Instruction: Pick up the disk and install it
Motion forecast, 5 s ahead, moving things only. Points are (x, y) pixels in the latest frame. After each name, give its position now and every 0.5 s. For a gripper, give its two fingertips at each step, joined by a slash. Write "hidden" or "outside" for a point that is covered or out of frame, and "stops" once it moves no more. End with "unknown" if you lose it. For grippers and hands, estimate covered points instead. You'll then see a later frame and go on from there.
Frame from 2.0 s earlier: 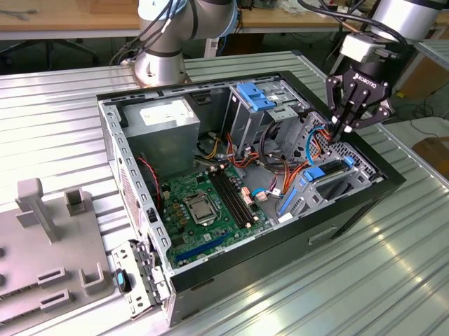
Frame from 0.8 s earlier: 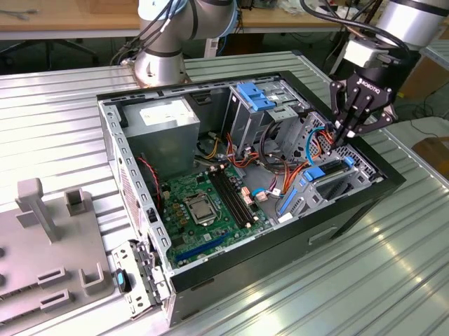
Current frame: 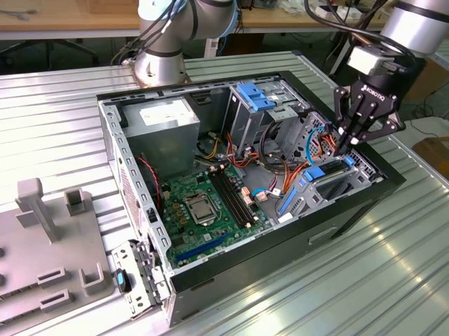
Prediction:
gripper: (343, 147)/(346, 149) (343, 151)/(346, 153) (342, 152)/(345, 155) stops

